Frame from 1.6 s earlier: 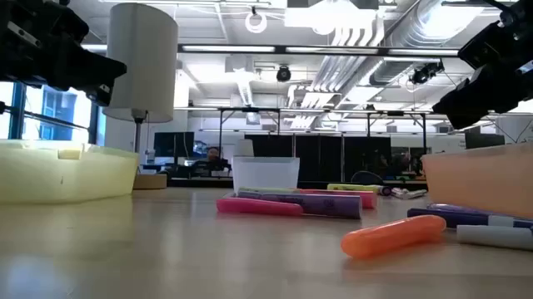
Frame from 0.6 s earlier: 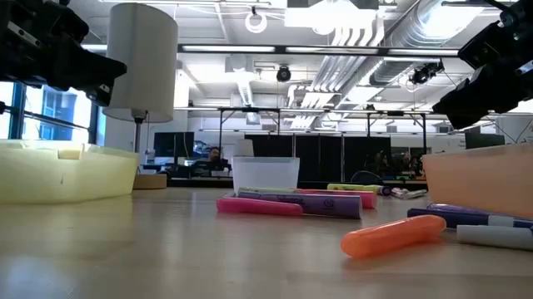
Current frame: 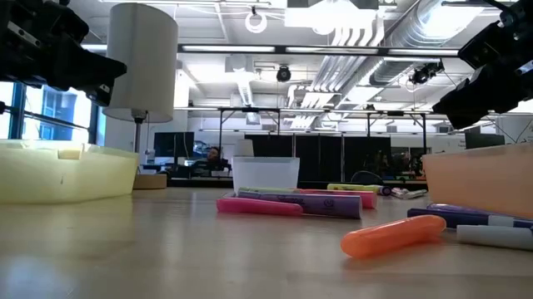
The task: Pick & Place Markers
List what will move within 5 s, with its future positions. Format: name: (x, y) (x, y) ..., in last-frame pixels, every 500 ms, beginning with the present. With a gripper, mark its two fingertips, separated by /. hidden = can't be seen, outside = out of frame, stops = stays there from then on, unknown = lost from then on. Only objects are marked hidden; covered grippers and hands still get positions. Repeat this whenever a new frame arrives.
robot's right gripper: (436, 111)/(436, 111) (436, 111)/(436, 111) (436, 111)/(436, 111) (436, 111)/(436, 111) (436, 111)/(436, 111) (436, 111)/(436, 111) (436, 111)/(436, 111) (432, 112)/(432, 112) (424, 97)/(424, 97) (371, 63)/(371, 63) (333, 114)/(337, 115)

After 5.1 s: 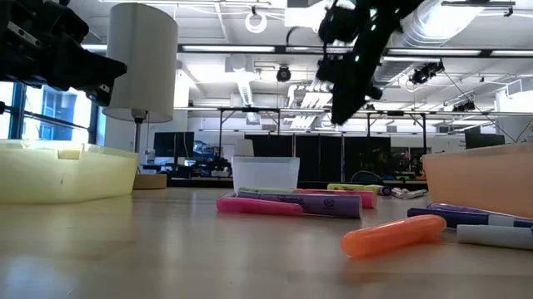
yellow highlighter: (354, 189) (354, 189) (354, 189) (354, 189) (352, 189) (361, 160) (402, 126) (456, 100) hidden hidden hidden
robot's right gripper: (333, 130)/(339, 130) (344, 176)/(352, 174) (348, 187)/(356, 185) (351, 195)/(354, 195) (352, 196)/(355, 196) (350, 172)/(353, 172) (393, 113)/(397, 114) (487, 138)/(493, 140) (514, 174)/(523, 176) (511, 174)/(520, 176) (497, 149)/(498, 150)

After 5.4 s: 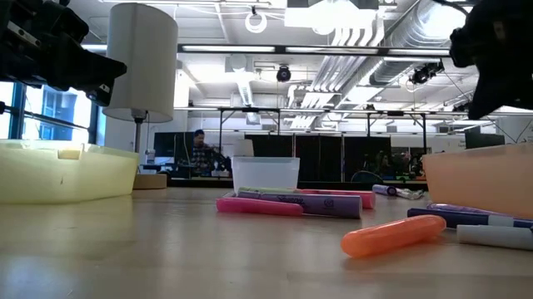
slim purple highlighter: (236, 197) (236, 197) (236, 197) (236, 197) (236, 197) (236, 197) (220, 197) (194, 196) (114, 194) stops
robot's left gripper: (124, 71)/(123, 70) (131, 73)/(131, 73) (149, 71)/(148, 66) (196, 70)/(193, 61) (250, 113)/(237, 114) (241, 166)/(219, 171) (245, 168)/(218, 173) (242, 193)/(215, 198) (232, 205)/(207, 209) (247, 184)/(233, 186) (227, 186)/(221, 186)
robot's right gripper: (469, 117)/(469, 117) (436, 92)/(436, 92) (424, 84)/(424, 84) (422, 83)/(422, 83) (423, 84)/(423, 84) (424, 88)/(424, 88) stops

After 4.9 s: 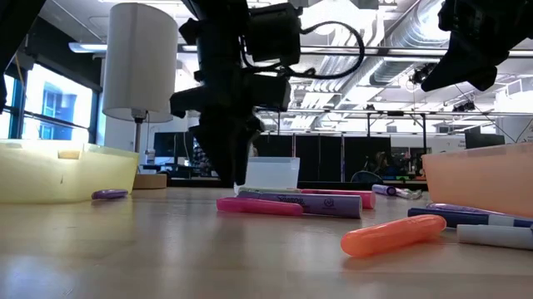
slim purple highlighter: (110, 194) (110, 194) (101, 194) (93, 194) (87, 194) (85, 194) (85, 194) (86, 194) (93, 194) (117, 194) (131, 194)
yellow plastic bin: (67, 171) (67, 171) (63, 171) (59, 171) (57, 171) (57, 171) stops
robot's left gripper: (237, 185)/(228, 186) (176, 181)/(180, 185) (120, 176)/(116, 185) (97, 183)/(89, 192) (94, 197)/(90, 206) (149, 180)/(156, 186) (129, 175)/(130, 176) (75, 183)/(75, 183) (71, 198)/(71, 198) (135, 196)/(135, 196) (183, 174)/(184, 176)
robot's right gripper: (423, 89)/(423, 89) (422, 89)/(422, 89) (422, 89)/(422, 89) (421, 87)/(421, 88) (421, 87)/(421, 87) (420, 87)/(420, 87) (416, 82)/(416, 82) (415, 81)/(415, 81) (411, 76)/(411, 77) stops

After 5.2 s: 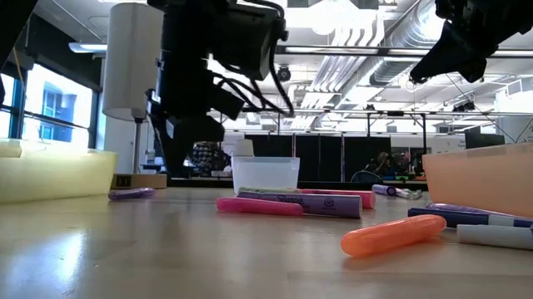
slim purple highlighter: (132, 194) (132, 194) (132, 194) (140, 194) (157, 177) (104, 123) (43, 134) hidden hidden hidden hidden
purple-capped dry-erase marker: (391, 191) (391, 191) (391, 191) (391, 191) (391, 191) (384, 191) (371, 190) (365, 190) (373, 190) (377, 190) (368, 190)
robot's left gripper: (168, 168)/(172, 174) (139, 169)/(148, 175) (121, 200)/(133, 207) (127, 211)/(129, 212) (151, 175)/(151, 176) (85, 99)/(86, 99) (39, 154)/(41, 154) (41, 146)/(55, 147) (168, 82)/(168, 81) (191, 133)/(191, 133) (197, 131)/(197, 131)
robot's right gripper: (411, 77)/(411, 77) (412, 77)/(412, 77) (411, 76)/(411, 76) (410, 76)/(410, 76) (392, 94)/(392, 94) (374, 93)/(374, 93) (369, 88)/(369, 88) (368, 88)/(368, 88) (367, 89)/(367, 89) (359, 81)/(360, 81) (352, 92)/(352, 92)

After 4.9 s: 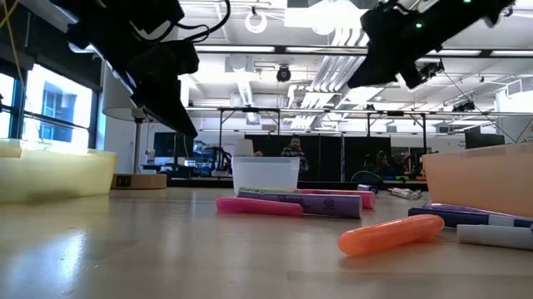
purple-capped dry-erase marker: (368, 190) (366, 190) (375, 190) (384, 191) (392, 191) (395, 153) (447, 120) hidden hidden hidden hidden
robot's left gripper: (195, 135)/(195, 135) (193, 131)/(193, 131) (191, 133)/(191, 133) (191, 133)/(191, 133) (191, 133)/(191, 133) (195, 132)/(195, 132) (202, 126)/(202, 126) (203, 125)/(203, 125) (203, 125)/(203, 125) (210, 124)/(211, 122) (200, 98)/(198, 94)
robot's right gripper: (348, 86)/(348, 86) (340, 121)/(346, 122) (357, 174)/(369, 172) (367, 191)/(380, 189) (372, 200)/(376, 200) (359, 155)/(363, 156) (424, 104)/(428, 106) (468, 142)/(473, 145) (477, 155)/(487, 159) (468, 145)/(475, 149) (394, 63)/(396, 70)

